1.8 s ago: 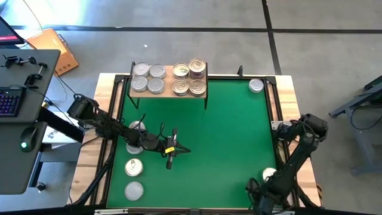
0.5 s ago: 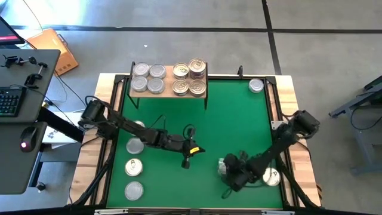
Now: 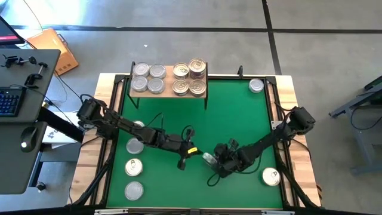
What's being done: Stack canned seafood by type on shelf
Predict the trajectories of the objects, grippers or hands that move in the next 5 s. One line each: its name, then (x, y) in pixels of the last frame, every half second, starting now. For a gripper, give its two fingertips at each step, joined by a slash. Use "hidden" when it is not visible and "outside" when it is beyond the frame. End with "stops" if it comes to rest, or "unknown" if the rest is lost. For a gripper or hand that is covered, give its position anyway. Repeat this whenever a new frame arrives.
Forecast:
silver can with green label: (210, 159) (204, 155) (205, 156) (209, 159) (213, 166) (209, 153) (186, 103) hidden hidden hidden (140, 67)
robot's left gripper: (203, 153)/(203, 153) (205, 151)/(200, 161) (205, 144)/(200, 157) (212, 150)/(206, 162) (209, 162)/(206, 166) (205, 151)/(203, 155) (179, 102)/(180, 106) (165, 66)/(166, 70) (137, 61)/(138, 65) (136, 64)/(138, 70) (136, 65)/(139, 75)
robot's right gripper: (215, 153)/(215, 153) (221, 158)/(221, 158) (224, 166)/(224, 166) (223, 166)/(223, 166) (222, 165)/(222, 165) (228, 163)/(228, 163) (218, 158)/(218, 158) (215, 156)/(215, 156) stops

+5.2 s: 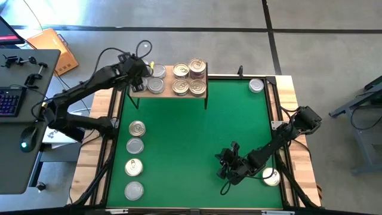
gold-lidded can with red label: (271, 176) (271, 176) (271, 176) (271, 176) hidden (217, 149) (213, 147) (209, 145) (209, 145) (200, 149) (188, 153)
robot's left gripper: (134, 63)/(138, 74) (156, 87)/(158, 97) (174, 119)/(173, 128) (180, 130)/(179, 140) (182, 130)/(180, 140) (182, 130)/(181, 140) (181, 136)/(180, 145) (202, 147)/(199, 156) (214, 137)/(213, 145) (200, 143)/(199, 149) (191, 146)/(191, 147)
robot's right gripper: (215, 156)/(215, 156) (229, 171)/(229, 170) (258, 176)/(258, 176) (264, 177)/(264, 177) (268, 177)/(268, 177) (224, 155)/(224, 155) (221, 160)/(221, 160) (222, 163)/(225, 158) (212, 165)/(215, 157) (211, 170)/(214, 163) (211, 168)/(214, 160)

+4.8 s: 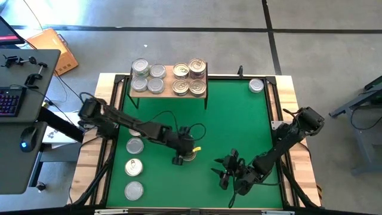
robot's left gripper: (193, 147)/(192, 151) (189, 145)/(189, 145) (188, 142)/(188, 142) (189, 142)/(189, 142) (189, 141)/(189, 141) (188, 144)/(188, 144) (190, 142)/(190, 142) (191, 144)/(191, 144) (189, 144)/(189, 144) stops
robot's right gripper: (211, 168)/(214, 161) (210, 167)/(213, 159) (204, 166)/(205, 158) (198, 163)/(198, 152) (197, 163)/(198, 151) (197, 162)/(198, 150) stops

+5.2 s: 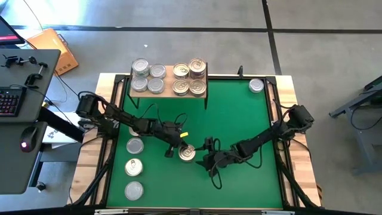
gold-lidded can with red label: (187, 153) (187, 152) (187, 151) (187, 151) (187, 150) (187, 150) (186, 150) (185, 149) (187, 144) (184, 113) (181, 76)
robot's left gripper: (187, 146)/(187, 146) (187, 144)/(187, 144) (187, 144)/(187, 144) (187, 143)/(187, 143) (187, 143)/(187, 143) (187, 143)/(187, 143) (188, 143)/(188, 143) (188, 143)/(188, 143) (178, 137)/(178, 137) (164, 136)/(164, 136) (159, 133)/(159, 133)
robot's right gripper: (195, 162)/(194, 150) (193, 158)/(192, 147) (192, 159)/(191, 148) (191, 160)/(191, 149) (189, 160)/(188, 149) (190, 158)/(188, 148) (189, 155)/(188, 145) (186, 154)/(186, 147) (187, 151)/(188, 144) (183, 139)/(184, 132) (178, 88)/(180, 81)

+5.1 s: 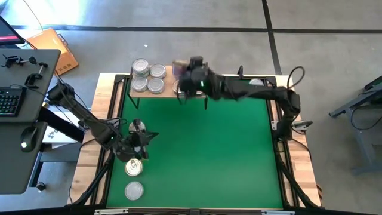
gold-lidded can with red label: (137, 128) (137, 128) (137, 128) (137, 128) (137, 128) (137, 128) hidden hidden (167, 152) (171, 155) (172, 156)
robot's left gripper: (158, 133)/(158, 133) (159, 133)/(159, 133) (158, 133)/(158, 133) (159, 133)/(159, 133) (159, 133)/(159, 133) (156, 132)/(156, 132) (141, 123)/(141, 123) (145, 126)/(145, 126) (174, 150)/(174, 150) stops
robot's right gripper: (180, 77)/(181, 69) (180, 68)/(180, 60) (179, 70)/(179, 63) (179, 76)/(179, 63) (177, 101)/(177, 87) (183, 151)/(182, 144) (185, 150)/(185, 144) stops

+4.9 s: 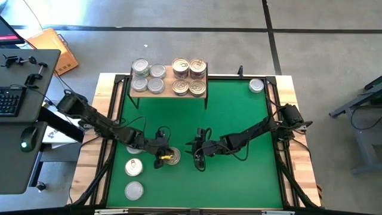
gold-lidded can with red label: (172, 156) (172, 155) (172, 152) (173, 149) (176, 147) (179, 147) (182, 148) (185, 147) stops
robot's left gripper: (173, 152)/(173, 152) (171, 148)/(171, 148) (170, 147)/(170, 147) (171, 145)/(171, 145) (172, 145)/(172, 145) (172, 145)/(172, 145) (172, 144)/(172, 144) (172, 150)/(172, 150) (176, 140)/(177, 152) (181, 141)/(181, 154) (183, 140)/(183, 153)
robot's right gripper: (185, 151)/(185, 145) (184, 152)/(185, 146) (181, 162)/(180, 153) (179, 160)/(177, 148) (178, 155)/(175, 143) (179, 152)/(174, 140) (179, 151)/(177, 144) (183, 152)/(183, 145) (186, 152)/(187, 144) (186, 148)/(187, 140) (186, 149)/(187, 141)

